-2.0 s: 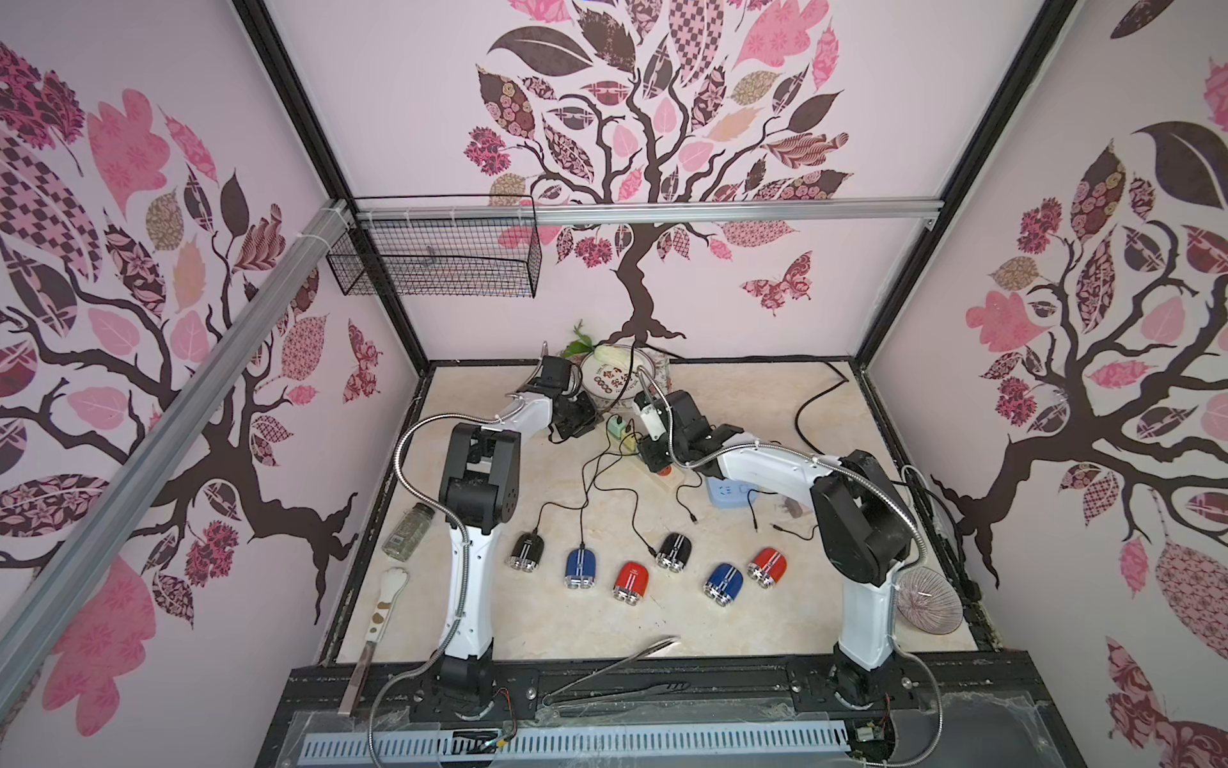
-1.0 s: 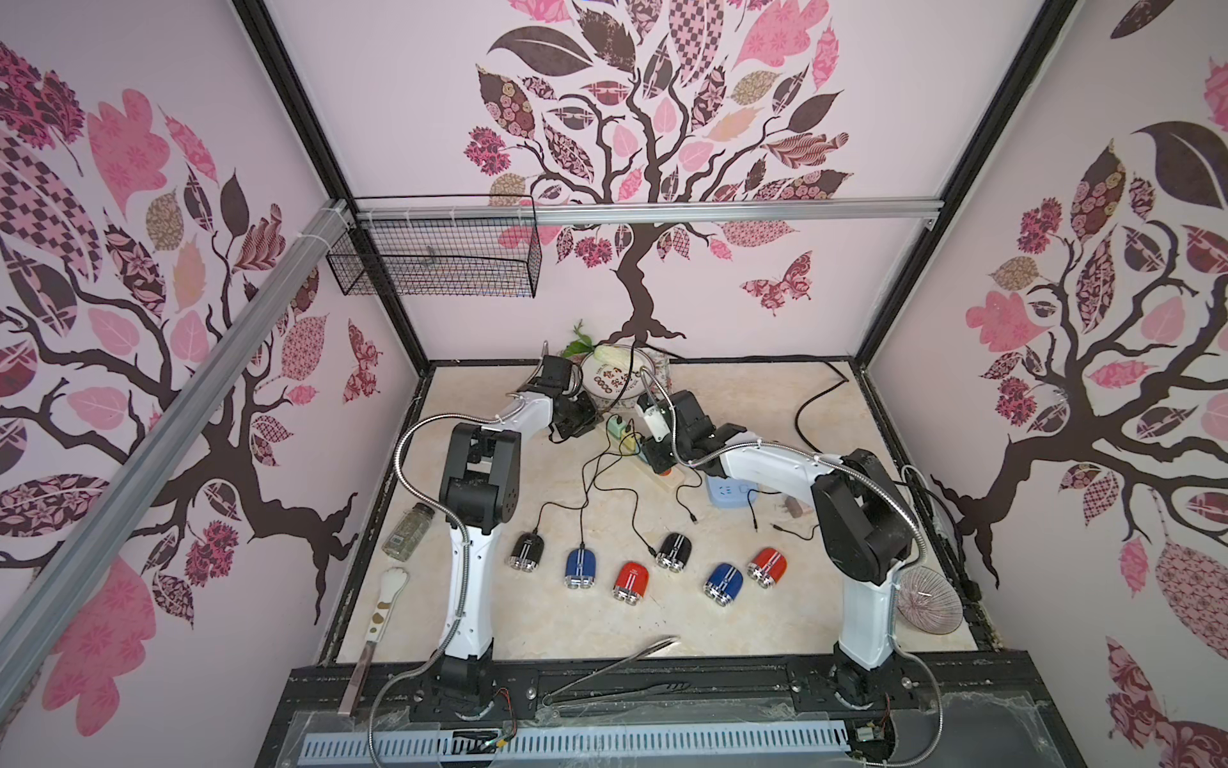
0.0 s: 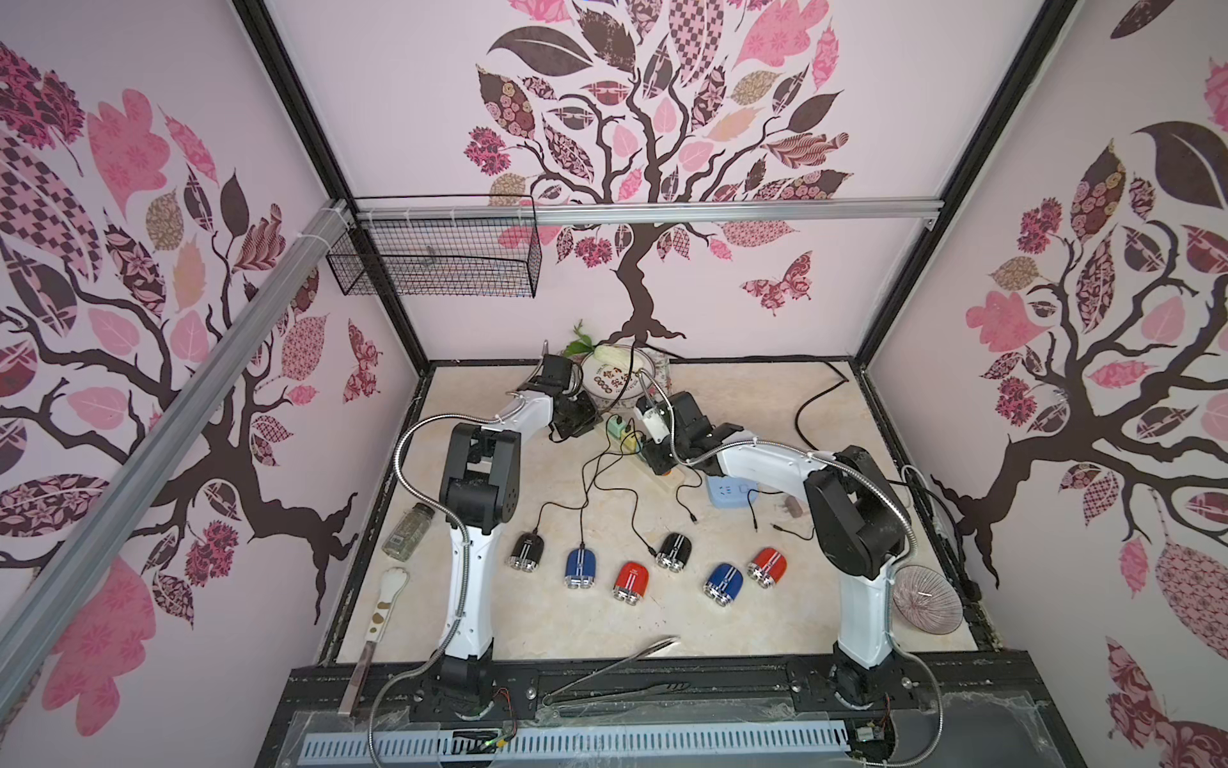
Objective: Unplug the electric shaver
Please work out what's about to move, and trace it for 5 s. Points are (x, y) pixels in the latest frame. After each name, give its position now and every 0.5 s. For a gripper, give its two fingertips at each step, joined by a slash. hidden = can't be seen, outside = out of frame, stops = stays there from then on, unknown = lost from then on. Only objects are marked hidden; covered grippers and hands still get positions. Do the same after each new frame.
teal charger adapter: hidden (645, 440) (650, 447) (660, 476) (652, 505) (647, 516) stops
black charging cable: (593, 486) (593, 484) (595, 484) (599, 492) (599, 501) stops
left gripper: (597, 426)/(604, 415) (595, 426)/(602, 415) (595, 426)/(602, 415) (591, 426)/(599, 415) (578, 424)/(587, 413) (565, 428)/(578, 418) (564, 439)/(579, 431) (560, 465)/(577, 457) (571, 498)/(590, 491) (578, 529)/(599, 525) (576, 559)/(599, 558)
right gripper: (639, 451)/(650, 440) (641, 447)/(652, 436) (647, 455)/(658, 444) (656, 484)/(668, 470) (652, 511)/(660, 497) (647, 520)/(655, 507) (647, 525)/(654, 512) (651, 525)/(656, 510) (658, 523)/(660, 507) (663, 513)/(664, 500) (664, 503)/(664, 491)

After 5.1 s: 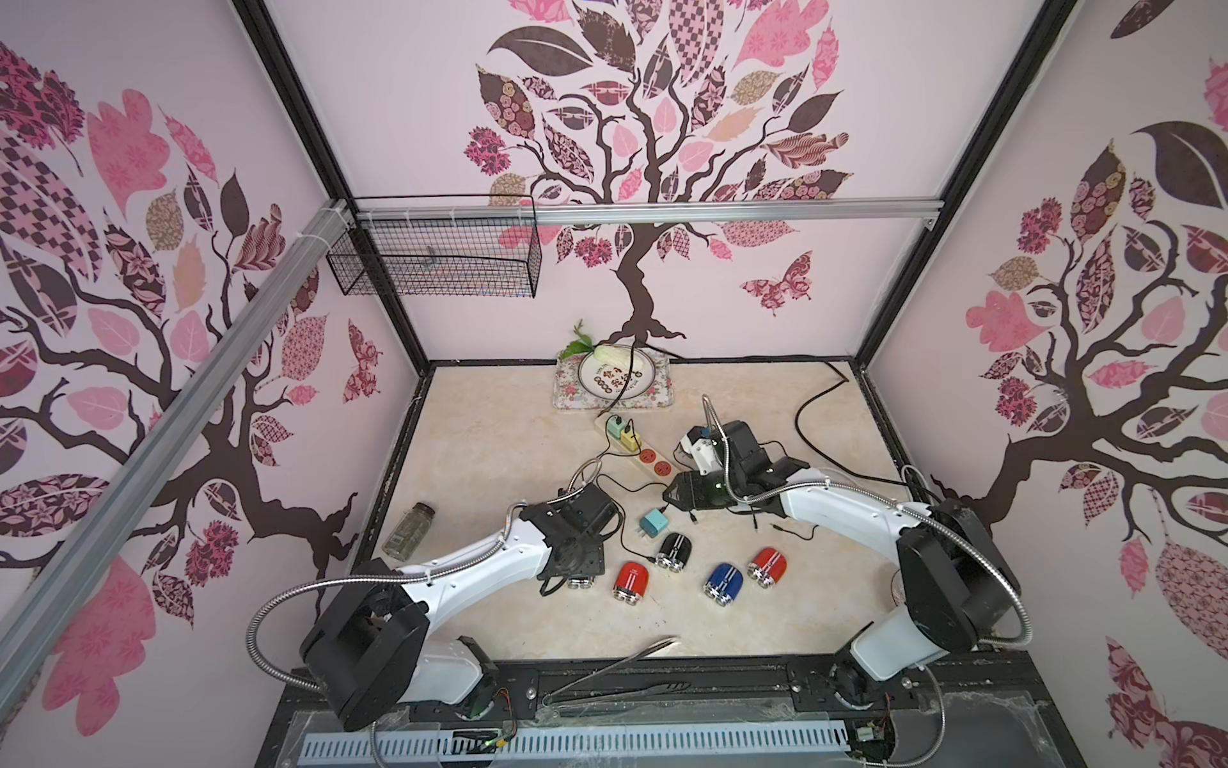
right gripper: (664, 501)/(664, 490) (662, 499)/(664, 490) (658, 499)/(660, 490) (657, 498)/(658, 490) (656, 497)/(658, 490) (656, 497)/(658, 490) (656, 497)/(658, 490) (655, 497)/(657, 490) (651, 496)/(653, 488) (635, 508)/(636, 499) (620, 519)/(620, 509)

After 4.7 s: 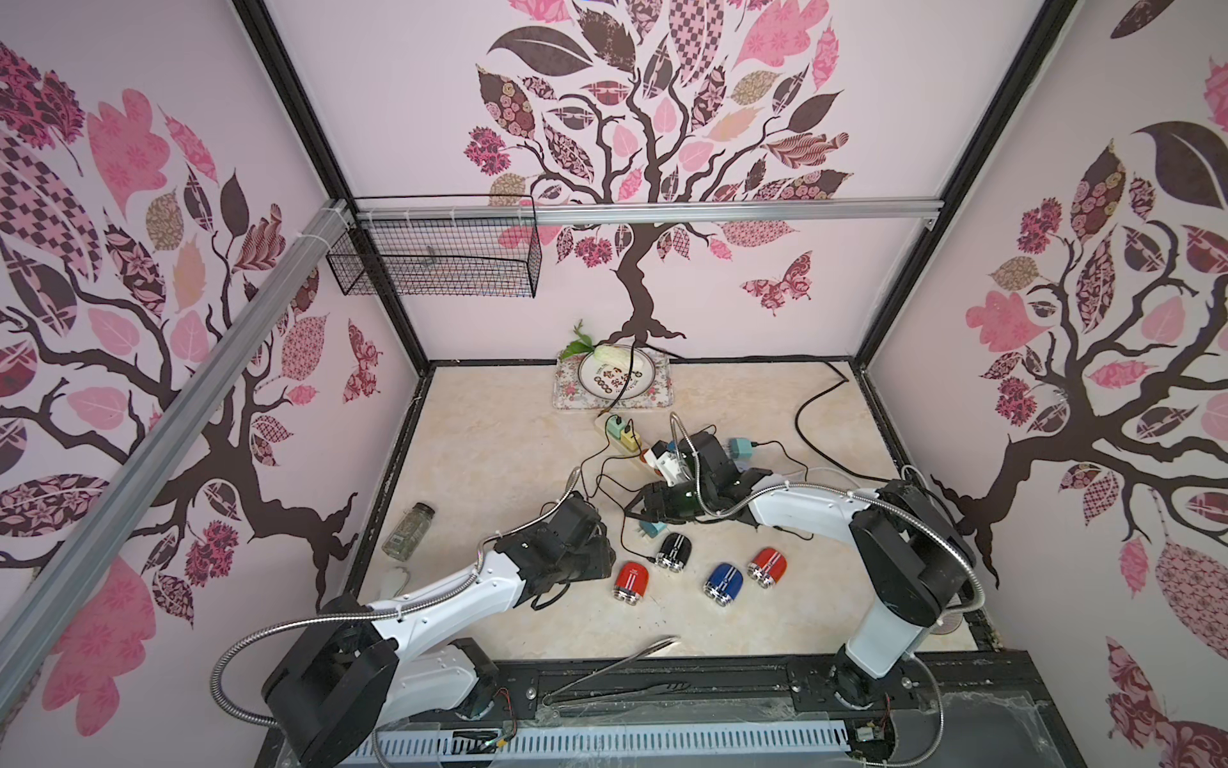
right gripper: (626, 516)/(626, 507) (617, 520)/(616, 510) (608, 524)/(606, 513) (602, 527)/(600, 516) (597, 527)/(595, 515) (593, 525)/(592, 514) (591, 522)/(591, 513) (588, 516)/(587, 506) (605, 518)/(605, 509) (617, 520)/(617, 511) (616, 518)/(616, 508)

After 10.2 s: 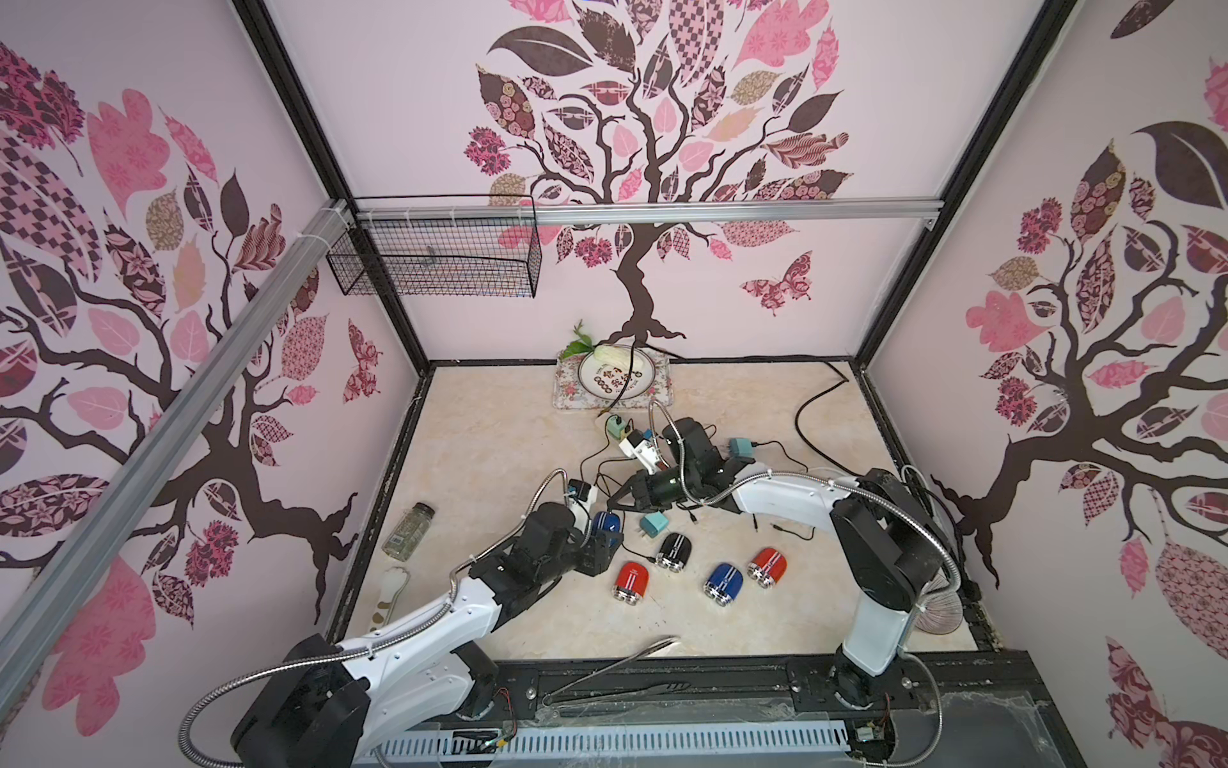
left gripper: (595, 530)/(620, 538) (595, 528)/(620, 536) (590, 544)/(615, 553) (583, 553)/(609, 561) (575, 559)/(600, 566) stops
right gripper: (608, 505)/(606, 499) (610, 501)/(608, 495) (618, 476)/(616, 470) (621, 483)/(619, 477) (626, 503)/(624, 497) (621, 521)/(619, 515) (618, 531)/(616, 525) stops

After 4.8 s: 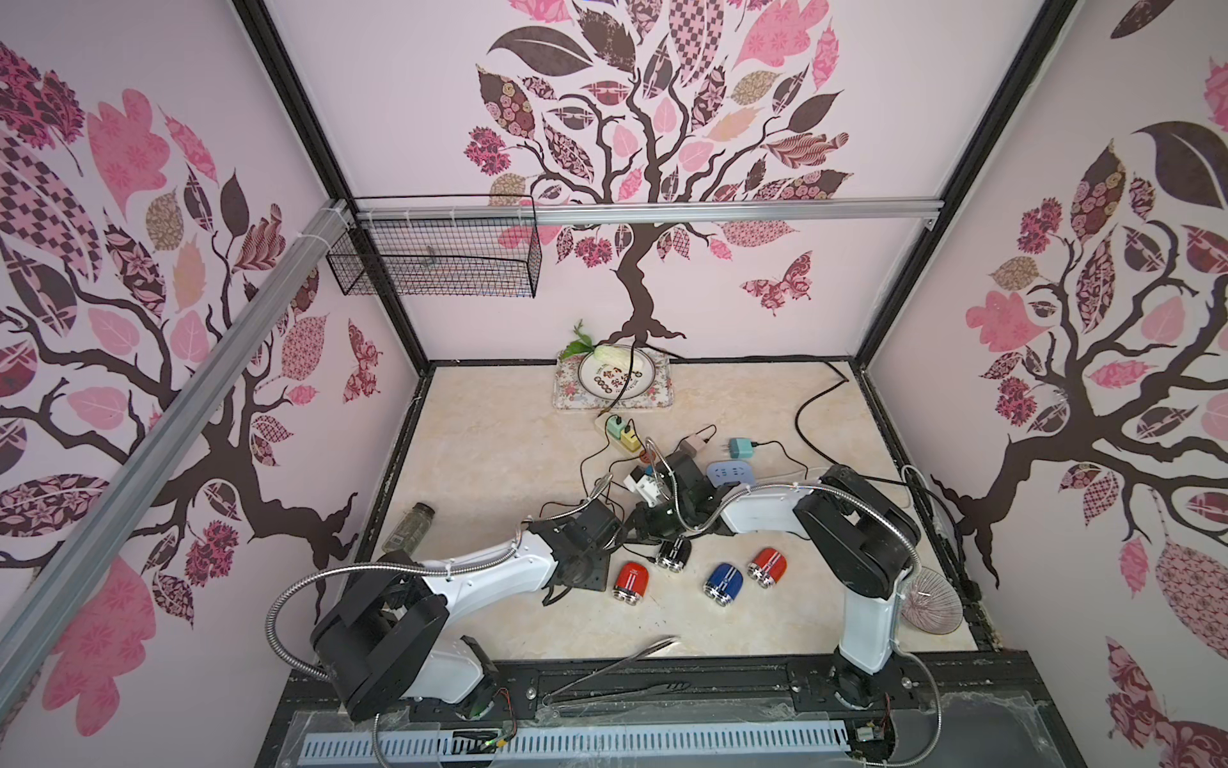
left gripper: (574, 566)/(601, 566) (573, 565)/(603, 566) (572, 564)/(604, 566) (569, 553)/(601, 554) (566, 530)/(594, 528) (569, 489)/(591, 479) (575, 449)/(592, 436) (583, 440)/(596, 425) (591, 430)/(601, 415) stops
right gripper: (620, 540)/(618, 534) (619, 540)/(617, 533) (618, 541)/(616, 532) (616, 541)/(614, 531) (621, 526)/(619, 517) (633, 493)/(630, 483) (640, 466)/(636, 455) (635, 456)/(633, 443) (629, 445)/(629, 432) stops

